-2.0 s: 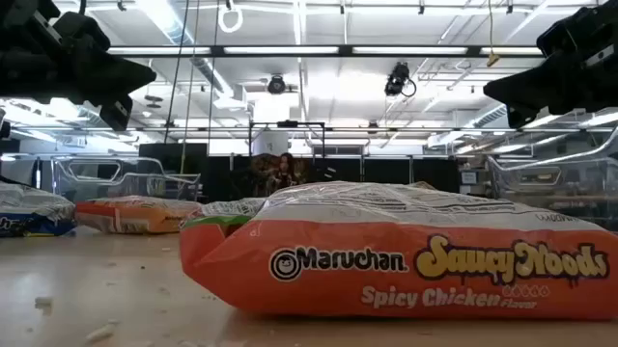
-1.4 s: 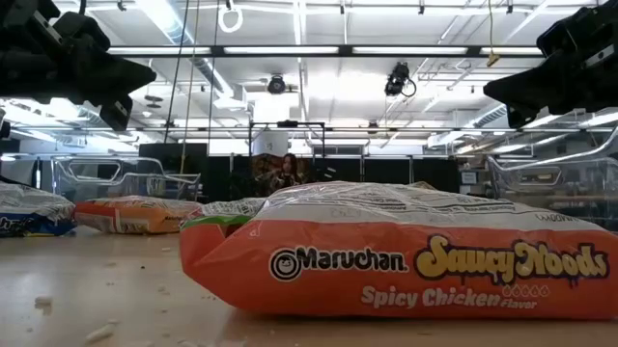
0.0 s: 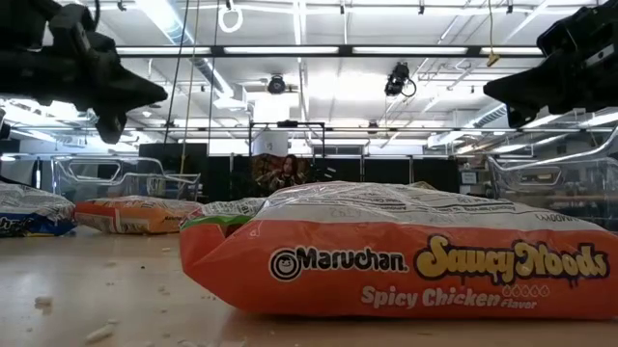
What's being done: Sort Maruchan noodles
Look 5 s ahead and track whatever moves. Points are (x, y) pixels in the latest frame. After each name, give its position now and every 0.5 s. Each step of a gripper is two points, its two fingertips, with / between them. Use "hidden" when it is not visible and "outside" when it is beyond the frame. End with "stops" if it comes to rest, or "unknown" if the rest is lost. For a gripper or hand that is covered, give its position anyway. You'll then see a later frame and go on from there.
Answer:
orange noodle packet: (140, 215) (140, 215) (140, 215) (151, 215) (162, 214) (165, 214) (164, 215) (164, 215) (164, 215) (171, 214) (216, 143)
robot's left gripper: (166, 93)/(166, 91) (139, 87)/(139, 87) (92, 167)/(115, 163) (86, 211)/(119, 203) (128, 220)/(156, 204) (137, 180)/(164, 164) (106, 155)/(139, 143) (113, 203)/(150, 183) (115, 219)/(150, 202) (134, 220)/(149, 213) (181, 121)/(182, 119)

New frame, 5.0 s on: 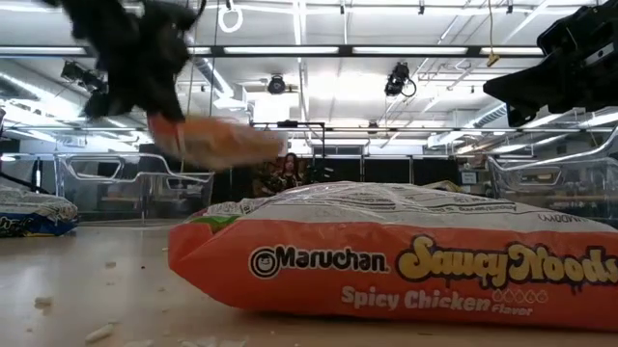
orange noodle packet: (216, 143) (72, 61) (5, 39) hidden (10, 138) (6, 141) (5, 142) (5, 142) (5, 142) hidden (5, 142)
orange noodle packet: (406, 253) (406, 253) (406, 253) (406, 253) (406, 253) (406, 253) (406, 253) (383, 257) (358, 259) (387, 240) (215, 82)
blue and white noodle packet: (27, 211) (27, 211) (27, 211) (27, 211) (45, 211) (45, 211) (45, 211) (45, 211) (45, 211) hidden (45, 211)
robot's left gripper: (181, 121)/(182, 119) outside outside outside outside outside outside outside (271, 117)/(211, 147) (293, 234)/(264, 291) outside
robot's right gripper: (485, 87)/(483, 89) (483, 84)/(481, 86) (483, 25)/(482, 27) outside outside outside/(349, 8) outside/(595, 116) outside (414, 71)/(403, 81) outside outside

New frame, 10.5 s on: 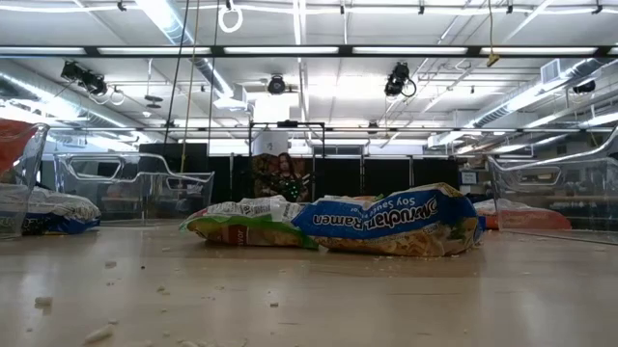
robot's left gripper: outside outside outside outside outside outside outside outside (229, 25)/(235, 4) (251, 65)/(258, 52) (270, 24)/(275, 7)
robot's right gripper: outside outside outside outside outside outside outside outside (390, 92)/(406, 94) (455, 175)/(476, 171) (482, 211)/(501, 208)

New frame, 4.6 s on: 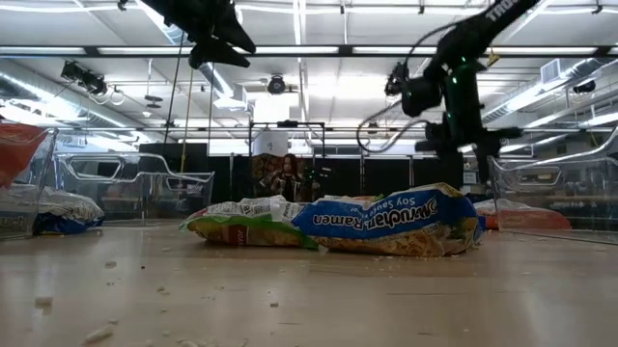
orange noodle packet: (516, 216) (516, 216) (455, 183) (381, 101) (356, 107) (334, 105) (311, 98) hidden hidden hidden hidden
robot's left gripper: (250, 64)/(257, 51) (275, 8)/outside outside outside (338, 32)/(323, 57) (342, 80)/(325, 101) (317, 57)/(311, 63) outside outside outside outside
robot's right gripper: (460, 187)/(482, 184) (482, 214)/(497, 211) (428, 162)/(429, 162) (376, 81)/(376, 81) (347, 101)/(347, 101) (322, 88)/(323, 89) (311, 40)/(318, 56) outside/(380, 3) outside/(382, 10) stops

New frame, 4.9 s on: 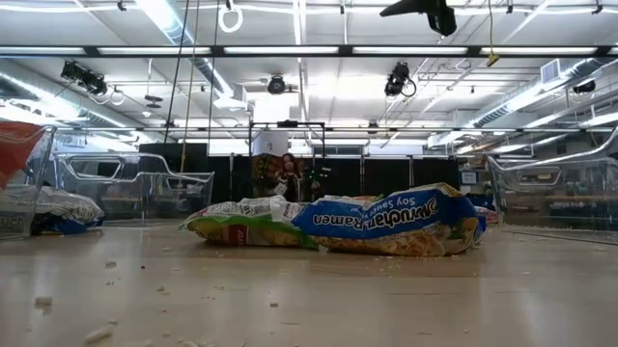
green and pink noodle packet: (251, 223) (251, 223) (251, 223) (251, 223) (249, 223) (247, 223) (270, 224) (185, 133) (151, 124) (173, 115) (167, 171)
blue noodle packet: (388, 222) (388, 222) (388, 222) (388, 222) (388, 222) (393, 222) (416, 223) stops
robot's left gripper: outside outside (184, 75)/(189, 54) (281, 162)/(277, 160) (224, 198)/(193, 204) (241, 218)/(206, 238) (246, 226)/(243, 228) (183, 109)/(182, 108) (146, 101)/(146, 100) (166, 97)/(166, 97) (158, 153)/(158, 153)
robot's right gripper: outside/(381, 13) outside/(382, 13) (390, 15)/(394, 33) (417, 75)/(418, 86) (450, 108)/(445, 118) (452, 125)/(451, 132) (447, 124)/(452, 133) (422, 94)/(428, 111) (392, 49)/(398, 72) (396, 39)/(401, 64) (382, 56)/(389, 74)

